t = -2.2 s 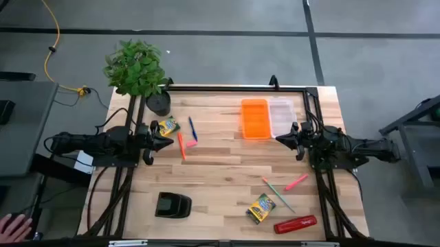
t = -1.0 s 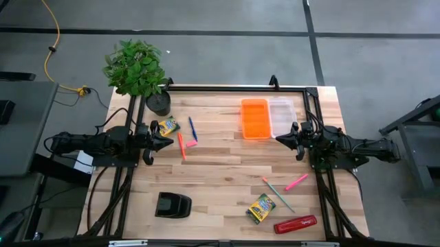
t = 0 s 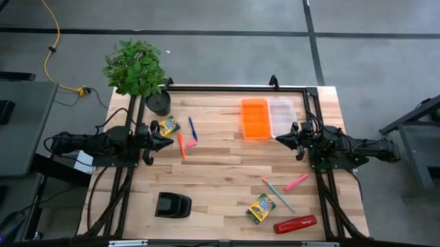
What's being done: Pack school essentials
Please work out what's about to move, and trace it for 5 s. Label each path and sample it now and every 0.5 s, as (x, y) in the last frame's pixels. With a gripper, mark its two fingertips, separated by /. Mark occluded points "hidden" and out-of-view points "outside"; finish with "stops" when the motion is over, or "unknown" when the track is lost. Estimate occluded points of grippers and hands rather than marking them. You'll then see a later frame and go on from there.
robot's left gripper: (173, 142)/(173, 142) (173, 142)/(173, 142) (173, 142)/(173, 142) (173, 142)/(173, 142) (172, 139)/(172, 139) (167, 127)/(167, 127) (172, 124)/(172, 124) stops
robot's right gripper: (275, 138)/(275, 138) (275, 138)/(275, 138) (279, 124)/(279, 124) (282, 120)/(282, 120) (263, 124)/(263, 124) (258, 125)/(258, 125) (259, 124)/(259, 124) (261, 121)/(261, 121) (254, 142)/(254, 142) (265, 170)/(265, 170) (269, 187)/(272, 185)

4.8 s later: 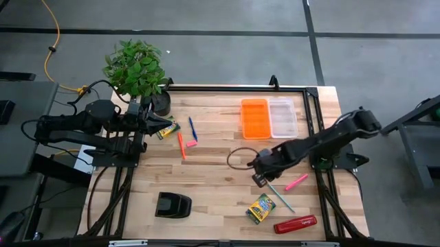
teal pencil with orange eraser: (279, 195) (279, 195) (279, 195) (279, 195) (281, 192) (269, 179) (232, 145) (233, 135) (243, 128) (282, 113) (290, 115)
robot's left gripper: (172, 124)/(172, 124) (172, 123)/(172, 123) (172, 123)/(172, 123) (172, 123)/(172, 123) (172, 123)/(172, 123) (172, 123)/(172, 123) (181, 124)/(181, 124) (189, 129)/(189, 129) stops
robot's right gripper: (267, 180)/(267, 179) (267, 187)/(273, 182) (266, 185)/(271, 181) (268, 184)/(270, 182) (270, 183)/(270, 183) (256, 172)/(256, 172) (225, 129)/(225, 129) (235, 121)/(235, 121) (236, 122)/(236, 122) (271, 96)/(271, 96) (287, 101)/(287, 101)

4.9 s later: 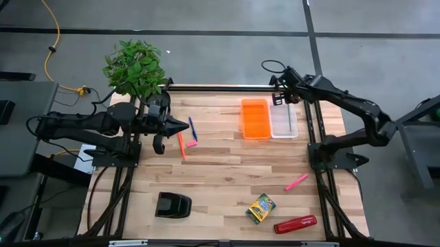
robot's right gripper: (287, 99)/(287, 99) (289, 103)/(289, 103) (289, 95)/(289, 95) (288, 101)/(288, 101) (288, 104)/(288, 104) (289, 107)/(289, 107) (290, 108)/(290, 108) (290, 109)/(293, 108) (279, 94)/(283, 93) (256, 114)/(256, 110) (256, 121)/(256, 119)

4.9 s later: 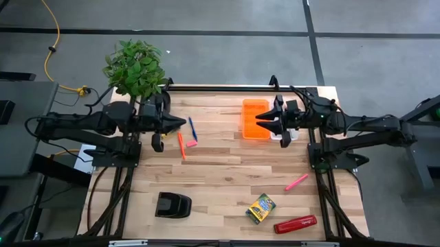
orange pen: (181, 145) (181, 145) (181, 145) (181, 145) (181, 145) (181, 145) (180, 146) (176, 145) (187, 135) (199, 127) (207, 121)
robot's left gripper: (186, 121)/(186, 121) (184, 121)/(184, 121) (184, 120)/(184, 120) (185, 119)/(186, 121) (173, 139)/(180, 141) (176, 146)/(183, 147) (178, 147)/(182, 148) (174, 148)/(175, 149) (183, 137)/(183, 137) (199, 129)/(199, 129) (211, 122)/(211, 123)
robot's right gripper: (256, 122)/(256, 118) (255, 121)/(255, 121) (255, 121)/(255, 121) (255, 121)/(255, 121) (255, 123)/(255, 123) (255, 123)/(255, 123) (255, 123)/(255, 123) (255, 124)/(255, 124) (253, 123)/(253, 123) (237, 121)/(237, 121) (216, 126)/(216, 118)

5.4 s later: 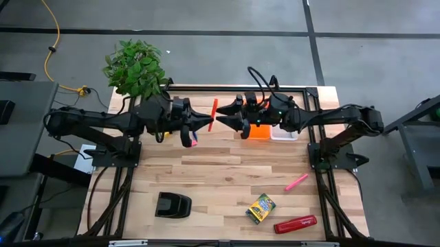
orange pen: (213, 115) (217, 115) (218, 116) (219, 118) (243, 116) (257, 114) (261, 113) (275, 111) (282, 114) (284, 118) (288, 119)
robot's left gripper: (213, 118)/(213, 118) (219, 118)/(219, 118) (218, 119)/(218, 119) (218, 120)/(218, 123) (190, 114)/(190, 121) (174, 112)/(175, 118) (176, 115)/(176, 122) stops
robot's right gripper: (216, 119)/(215, 112) (217, 121)/(215, 114) (216, 119)/(216, 118) (216, 121)/(216, 120) (239, 116)/(239, 115) (261, 118)/(261, 117) (258, 120)/(258, 119) (280, 108)/(280, 108) (281, 115)/(281, 115) (283, 118)/(284, 118) (287, 118)/(287, 118)

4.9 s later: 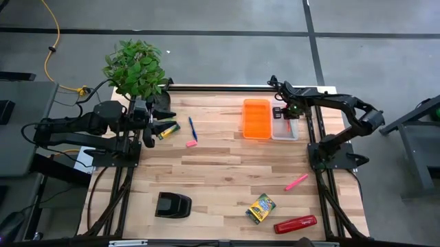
robot's left gripper: (176, 115)/(176, 122) (176, 115)/(176, 122) (176, 115)/(176, 122) (176, 115)/(176, 122) (176, 115)/(176, 122) (187, 118)/(191, 122) (190, 128)/(196, 129) (193, 129)/(199, 129) (192, 130)/(197, 130) (194, 134)/(194, 134) (195, 130)/(195, 130)
robot's right gripper: (286, 118)/(287, 118) (286, 118)/(289, 118) (279, 101)/(284, 100) (264, 105)/(265, 102) (265, 117)/(265, 111) stops

